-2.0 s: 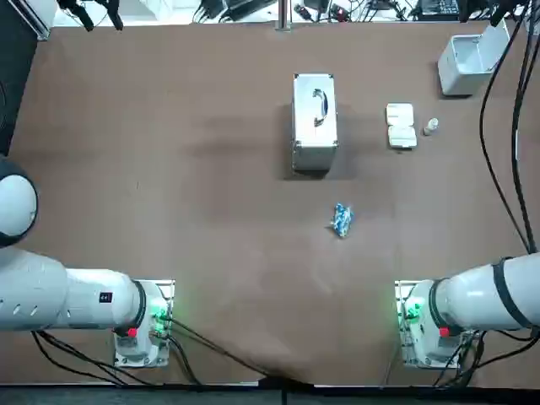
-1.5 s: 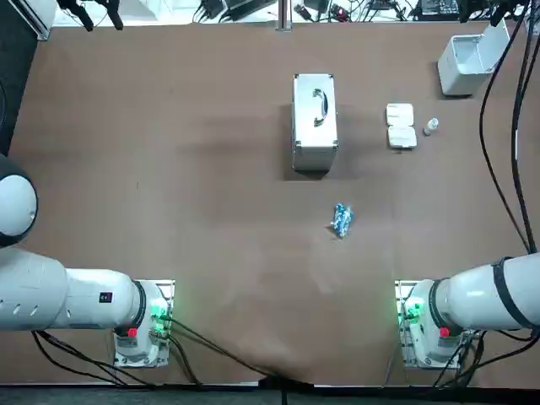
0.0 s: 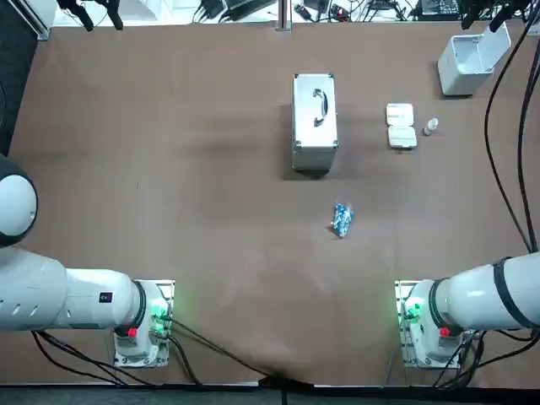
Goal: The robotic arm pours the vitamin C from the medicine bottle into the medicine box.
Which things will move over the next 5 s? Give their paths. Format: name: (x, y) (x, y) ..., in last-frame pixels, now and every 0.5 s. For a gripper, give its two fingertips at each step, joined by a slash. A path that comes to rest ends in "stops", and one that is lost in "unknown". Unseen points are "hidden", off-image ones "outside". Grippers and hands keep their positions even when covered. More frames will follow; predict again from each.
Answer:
right gripper: (464, 28)/(492, 30) (467, 34)/(490, 33) (469, 40)/(486, 34) (470, 47)/(473, 46) (469, 45)/(462, 61) (460, 58)/(455, 75) (454, 70)/(450, 88) (446, 86)/(443, 105) (442, 96)/(439, 116) (440, 102)/(437, 122) (438, 107)/(435, 127)

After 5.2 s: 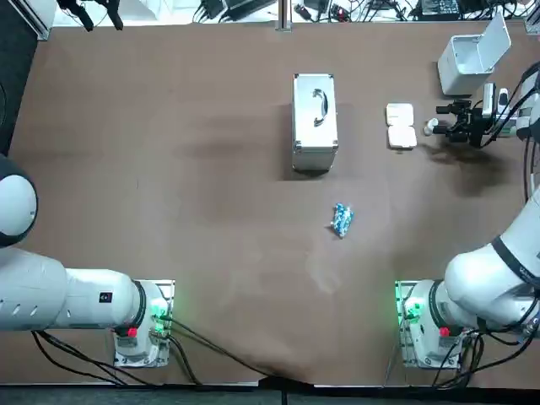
right gripper: (437, 110)/(434, 130) (435, 110)/(431, 130) (434, 109)/(429, 129) (433, 109)/(429, 129) (433, 112)/(427, 131) (433, 114)/(426, 132) (432, 115)/(426, 132) (431, 117)/(426, 131) (430, 117)/(426, 130) (429, 116)/(425, 129) (428, 112)/(425, 125)

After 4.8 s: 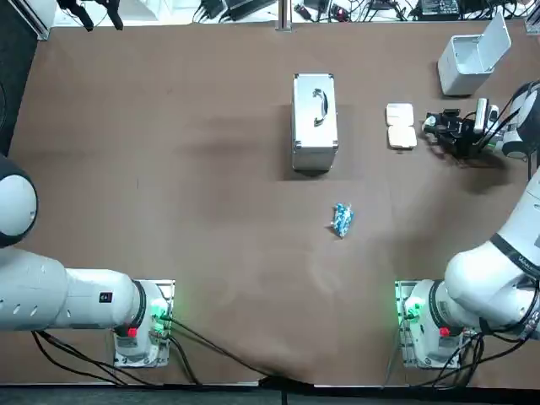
small white medicine bottle: (429, 124) (431, 117) (433, 110) (435, 103) (429, 90) (424, 89) (421, 89) (417, 96) (414, 100) (413, 102) (412, 104)
right gripper: (428, 116)/(424, 128) (429, 109)/(426, 121) (431, 102)/(428, 114) (432, 95)/(429, 107) (426, 84)/(424, 96) (420, 82)/(418, 94) (418, 84)/(414, 96) (415, 91)/(413, 104) (413, 95)/(413, 109) (411, 97)/(413, 111) (409, 99)/(412, 112)

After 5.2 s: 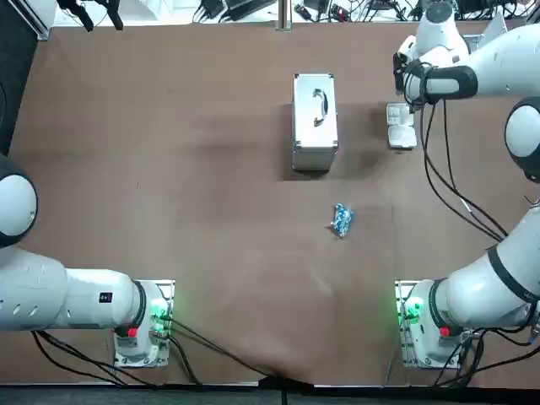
right gripper: (408, 100)/(412, 112) (406, 103)/(409, 115) (405, 104)/(408, 116) (404, 104)/(407, 116) (403, 104)/(405, 116) (402, 105)/(403, 118) stops

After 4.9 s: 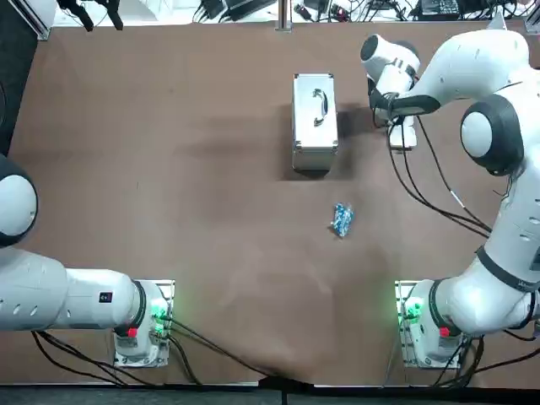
small white medicine bottle: hidden (408, 100) (410, 92) (418, 91) (426, 90) (435, 91) (438, 99) (441, 107) (439, 118) (435, 131) (435, 134)
right gripper: (399, 109)/(400, 121) (402, 94)/(404, 106) (408, 87)/(408, 100) (416, 86)/(414, 99) (424, 85)/(422, 99) (433, 85)/(431, 100) (436, 92)/(433, 106) (439, 99)/(435, 113) (437, 110)/(434, 123) (434, 122)/(430, 135) (434, 125)/(430, 138)

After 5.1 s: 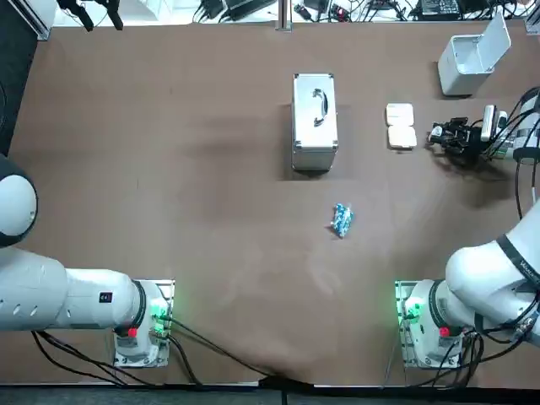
right gripper: (434, 126)/(429, 138) (436, 127)/(432, 143) (446, 123)/(441, 140) (455, 119)/(449, 138) (469, 109)/(463, 128) (475, 91)/(468, 108) (466, 85)/(456, 100) (455, 72)/(446, 86) (445, 70)/(458, 75) (447, 58)/(473, 58) (454, 37)/(484, 39)

